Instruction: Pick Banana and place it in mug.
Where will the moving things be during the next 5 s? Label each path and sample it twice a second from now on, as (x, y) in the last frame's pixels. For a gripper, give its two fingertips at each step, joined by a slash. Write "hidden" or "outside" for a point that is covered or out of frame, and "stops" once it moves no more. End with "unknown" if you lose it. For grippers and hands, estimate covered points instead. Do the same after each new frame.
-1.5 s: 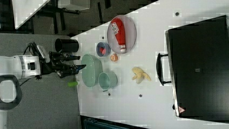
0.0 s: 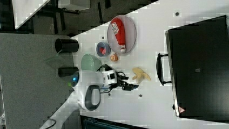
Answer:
yellow peeled toy banana: (140, 75) (140, 75) (140, 76) (139, 78) (133, 81) (107, 83) (91, 84) (88, 84) (87, 84) (94, 82) (101, 81)
robot gripper: (138, 86)/(129, 78) (143, 80)/(133, 73) (142, 79)/(137, 76) (141, 80)/(138, 78) (134, 83)/(132, 81) (109, 85)/(107, 83) (93, 87)/(90, 85) (90, 87)/(87, 85) (87, 87)/(84, 84) (85, 85)/(80, 79) (82, 83)/(75, 75)

